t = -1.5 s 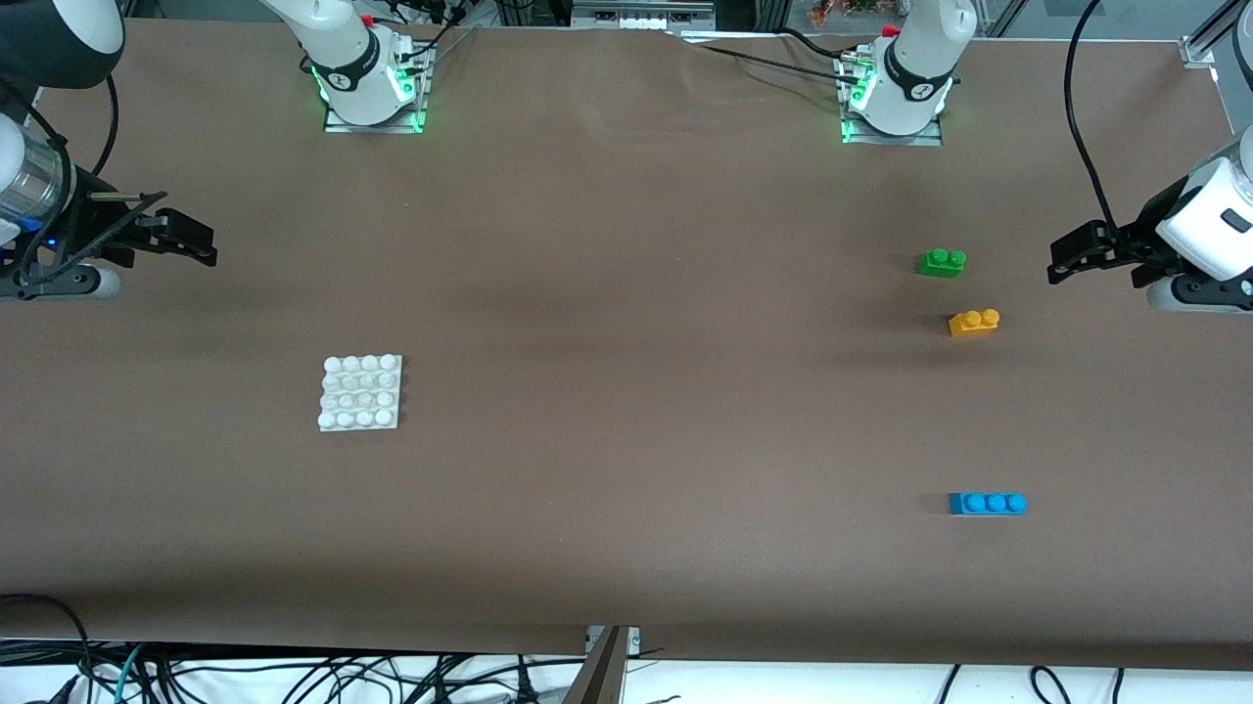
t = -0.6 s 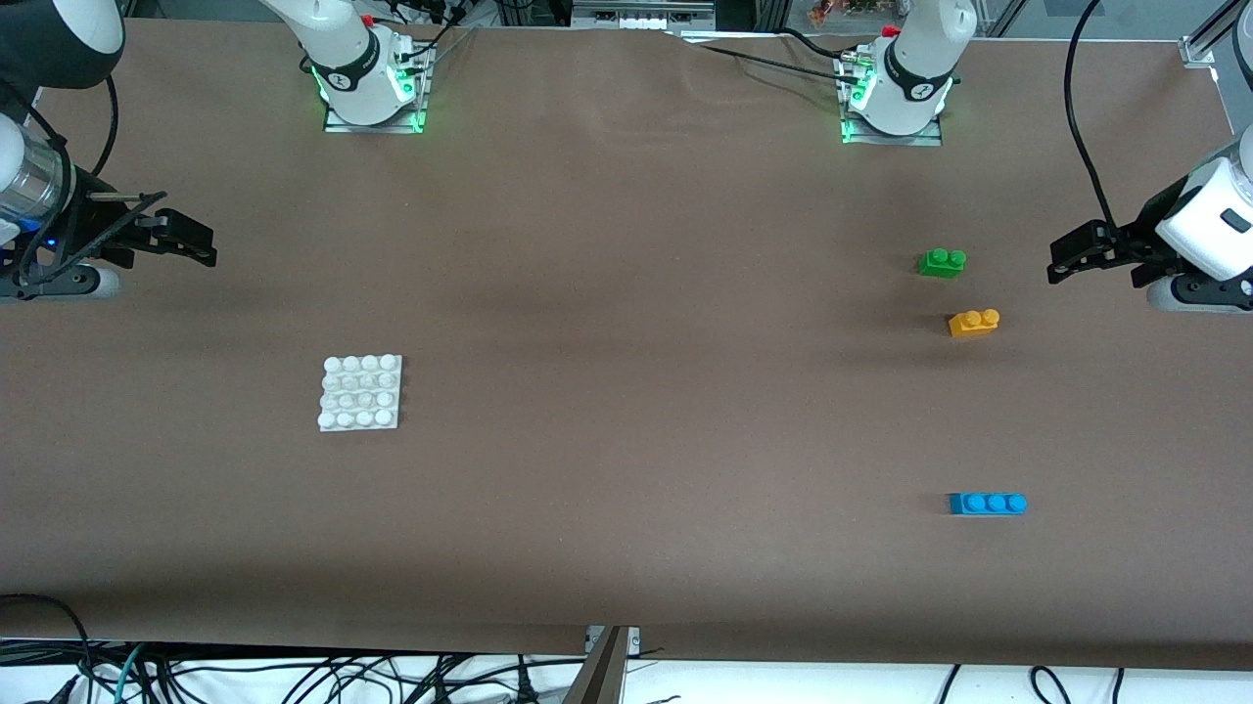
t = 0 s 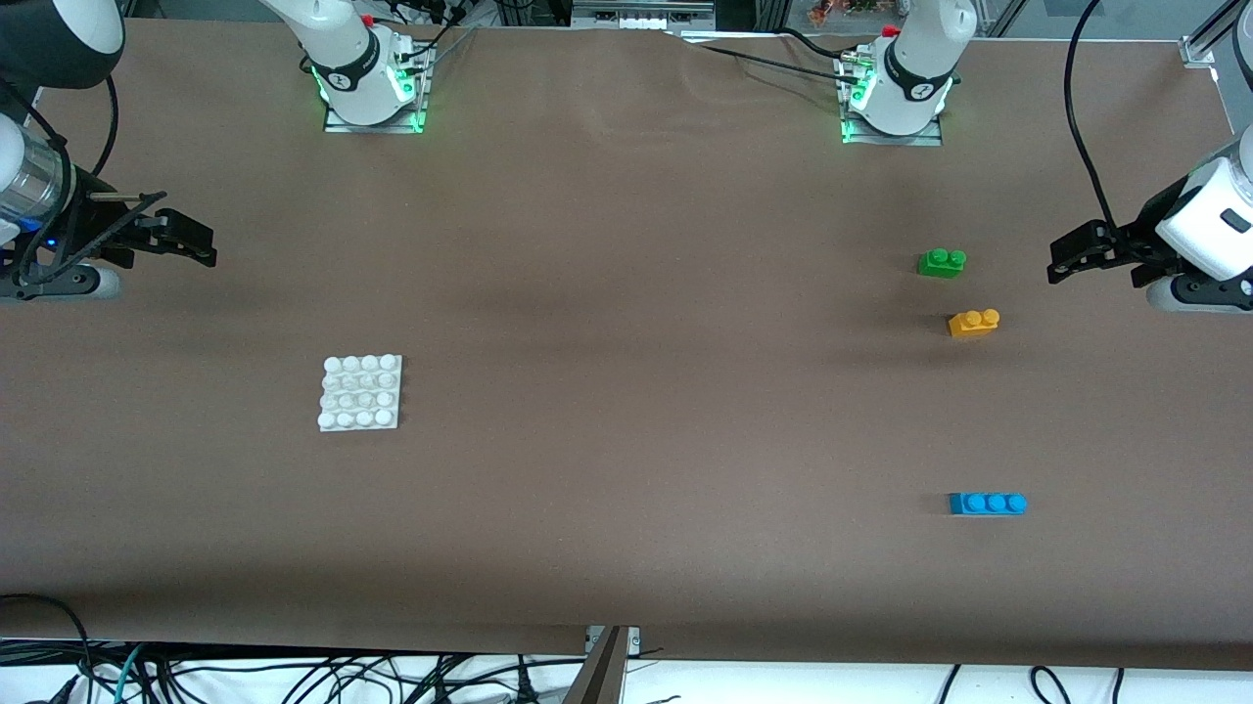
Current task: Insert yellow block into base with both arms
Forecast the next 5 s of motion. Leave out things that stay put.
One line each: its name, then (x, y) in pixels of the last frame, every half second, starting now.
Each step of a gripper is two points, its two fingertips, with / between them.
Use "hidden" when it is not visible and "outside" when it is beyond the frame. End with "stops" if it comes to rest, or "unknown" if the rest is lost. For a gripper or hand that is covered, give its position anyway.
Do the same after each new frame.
robot's right gripper: (135, 261)/(210, 259) (135, 261)/(211, 259) (135, 261)/(211, 260) (135, 261)/(211, 260) (135, 261)/(211, 260) (136, 261)/(211, 260) (147, 270)/(220, 268) (218, 347)/(282, 345) (272, 383)/(327, 382) (290, 388)/(342, 387) (303, 398)/(353, 398)

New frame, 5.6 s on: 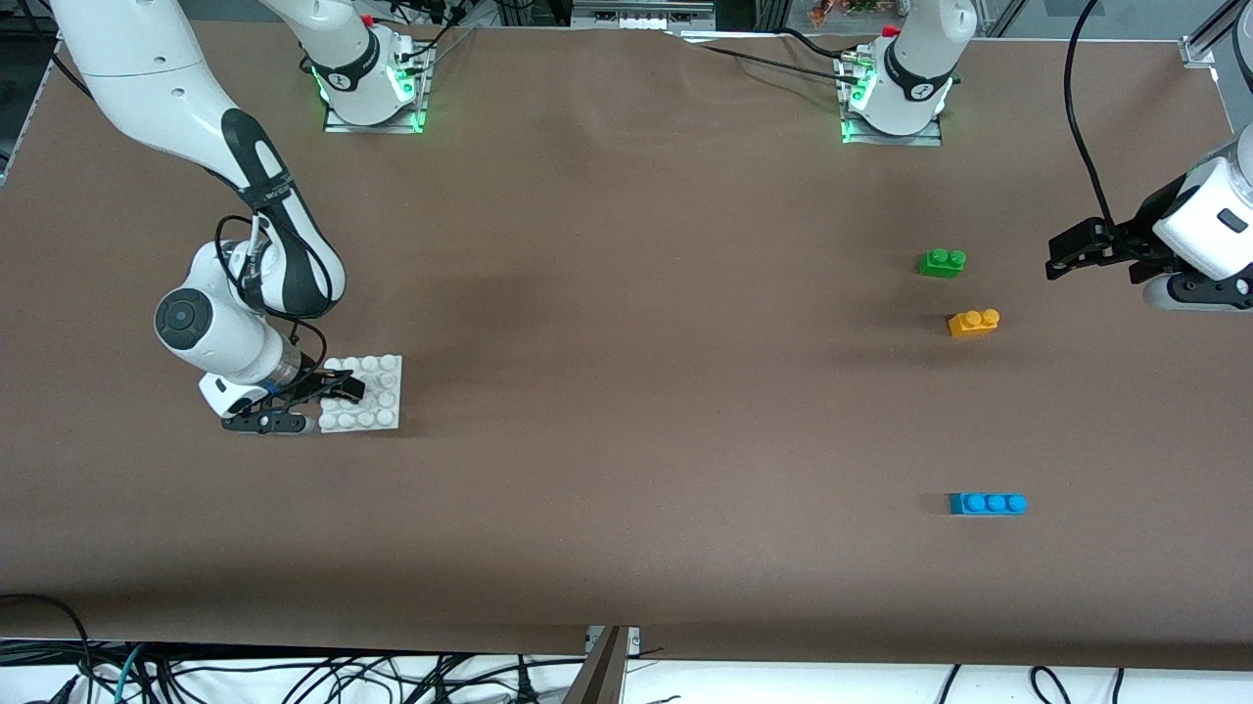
white studded base: (360, 393) (360, 393) (373, 393) (390, 393) (407, 393) (452, 390) (476, 390) (512, 390) (544, 388) (575, 382) (613, 373)
robot's right gripper: (307, 398)/(354, 399) (320, 400)/(356, 401) (322, 400)/(357, 401) (332, 400)/(367, 402) (368, 398)/(403, 400) (410, 393)/(446, 394) (436, 393)/(472, 395) (470, 392)/(505, 395) (502, 391)/(537, 394) (537, 381)/(572, 385) (575, 372)/(611, 376)

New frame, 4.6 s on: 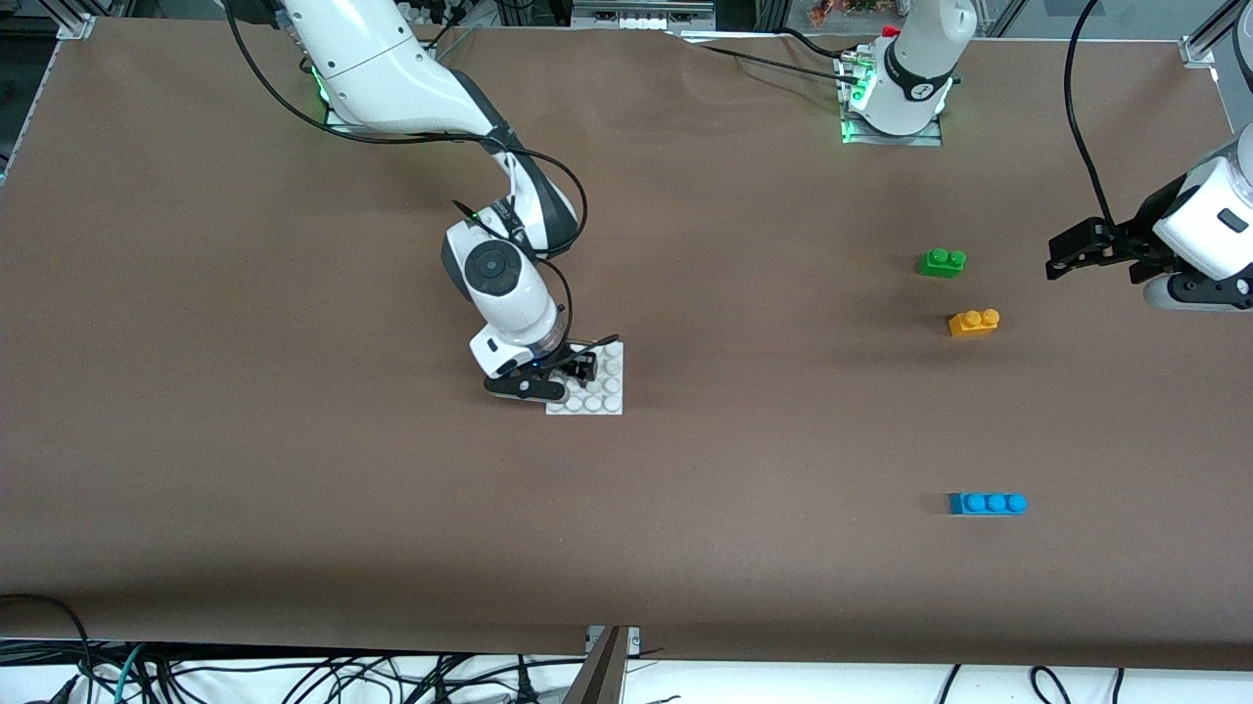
white studded base: (585, 379) (623, 370) (654, 360) (675, 355) (688, 352) stops
robot's left gripper: (1051, 271)/(1129, 273) (1051, 271)/(1129, 273) (1051, 271)/(1129, 273) (1051, 271)/(1129, 273) (1051, 271)/(1129, 273) (1051, 271)/(1129, 273) (1051, 271)/(1129, 273) (1053, 271)/(1131, 272) (1059, 275)/(1134, 274) (1038, 302)/(1104, 298) (999, 317)/(1056, 313)
robot's right gripper: (547, 378)/(583, 382) (587, 369)/(622, 374) (618, 359)/(653, 364) (641, 354)/(677, 359) (657, 348)/(692, 353) (647, 348)/(691, 357) (607, 363)/(661, 378) (473, 356)/(536, 369) (324, 313)/(393, 321) (214, 270)/(285, 273) (122, 228)/(198, 228)

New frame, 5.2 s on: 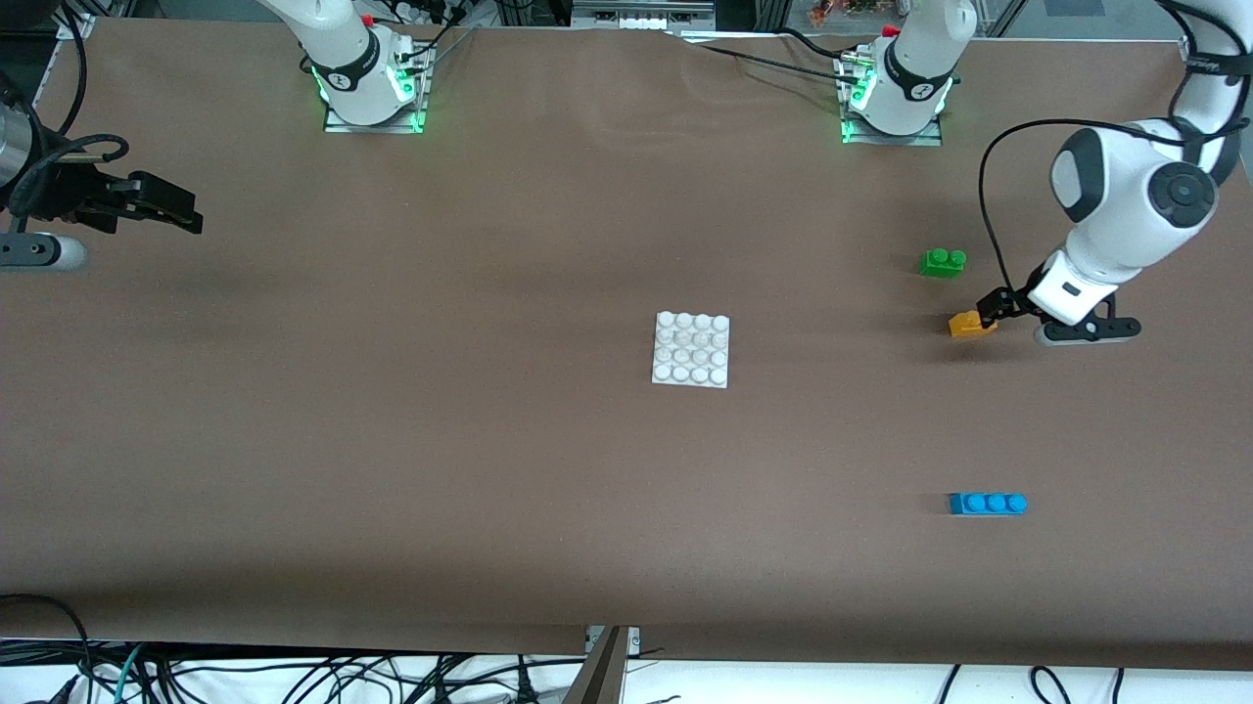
yellow block: (973, 323) (973, 323) (972, 323) (972, 324) (973, 326) (986, 325) (1039, 322) (1042, 314) (963, 306) (843, 301) (740, 312)
robot's left gripper: (987, 318)/(1042, 315) (958, 315)/(1009, 312) (957, 315)/(1004, 312) (963, 316)/(996, 315) (963, 317)/(996, 315) (974, 319)/(1008, 317) (1027, 315)/(1066, 315) (1058, 305)/(1104, 310) (957, 299)/(1000, 311) (829, 295)/(870, 306) (725, 305)/(763, 316)

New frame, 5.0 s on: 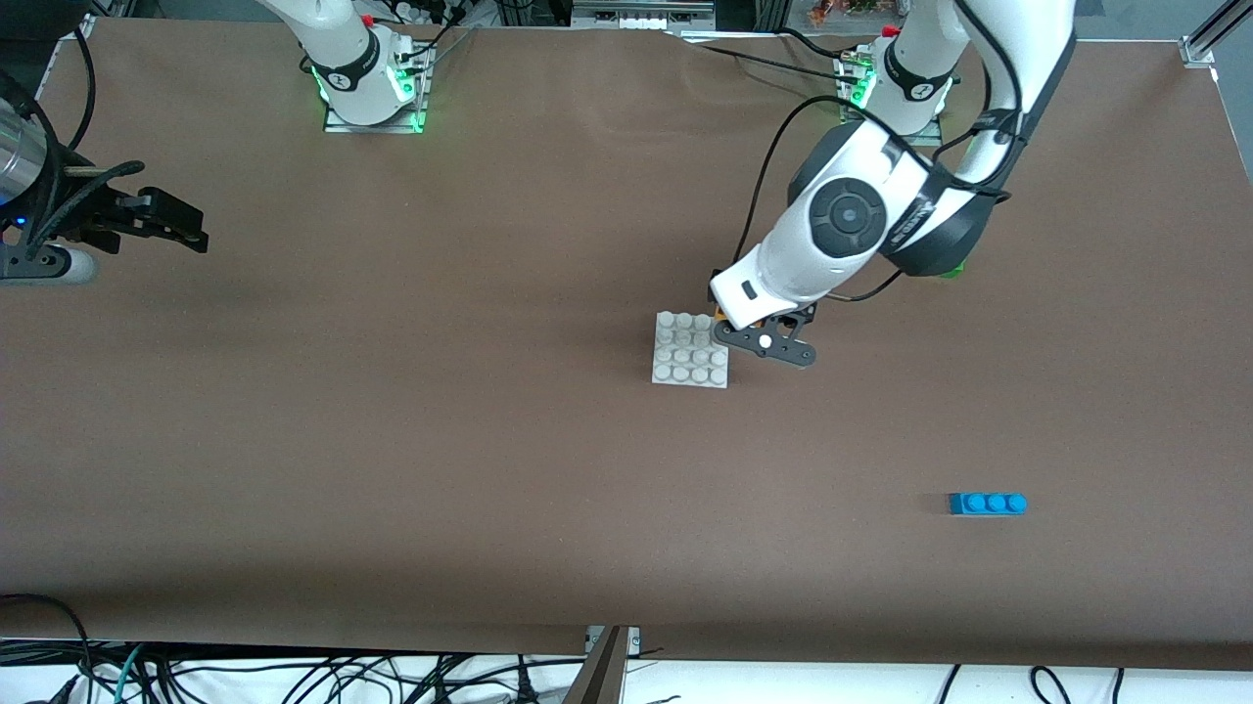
yellow block: (734, 313) hidden hidden hidden (696, 336) (695, 336) (696, 336) (699, 334) (699, 334) (699, 334) hidden
robot's left gripper: (723, 305)/(761, 316) (691, 327)/(727, 335) (689, 330)/(723, 337) (686, 329)/(719, 335) (678, 329)/(712, 335) (677, 328)/(710, 333) (679, 326)/(712, 332) (683, 325)/(716, 330) (683, 324)/(715, 330) (681, 323)/(717, 329) (685, 325)/(738, 331)

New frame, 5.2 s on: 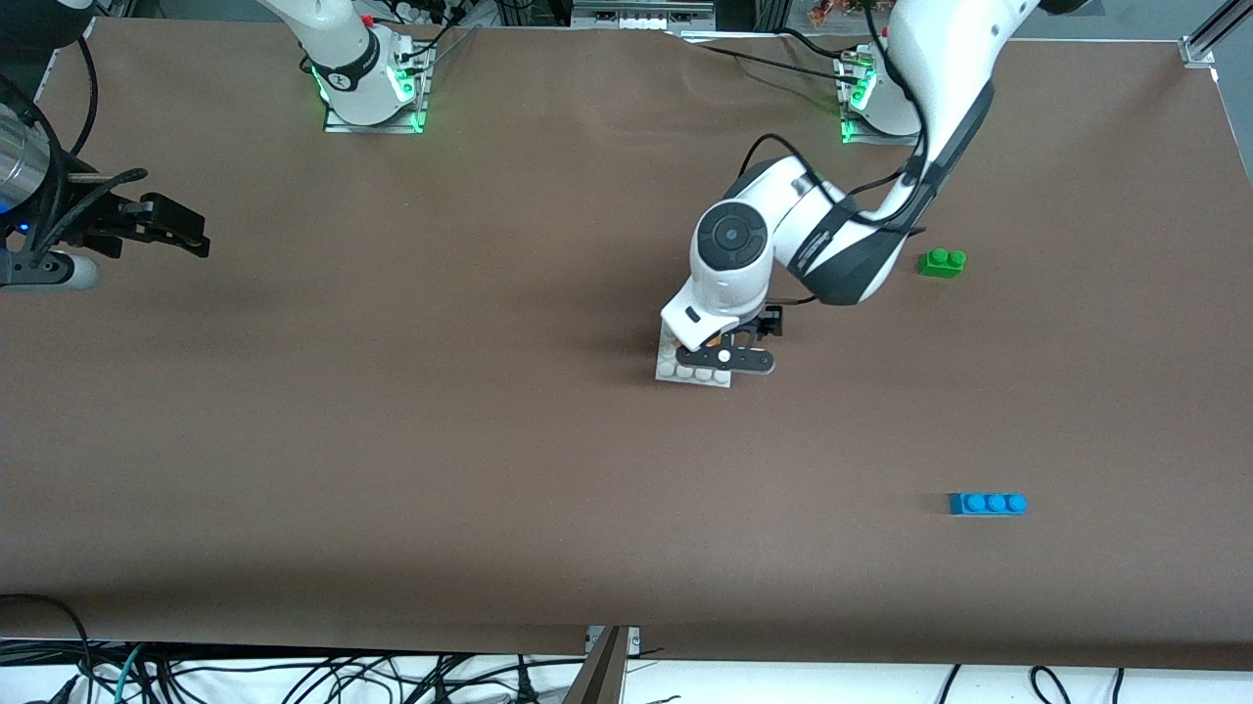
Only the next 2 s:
robot's left gripper: (700, 324)/(756, 329) (749, 327)/(815, 324) (868, 318)/(943, 316) (990, 273)/(1070, 266) (1049, 268)/(1131, 267)

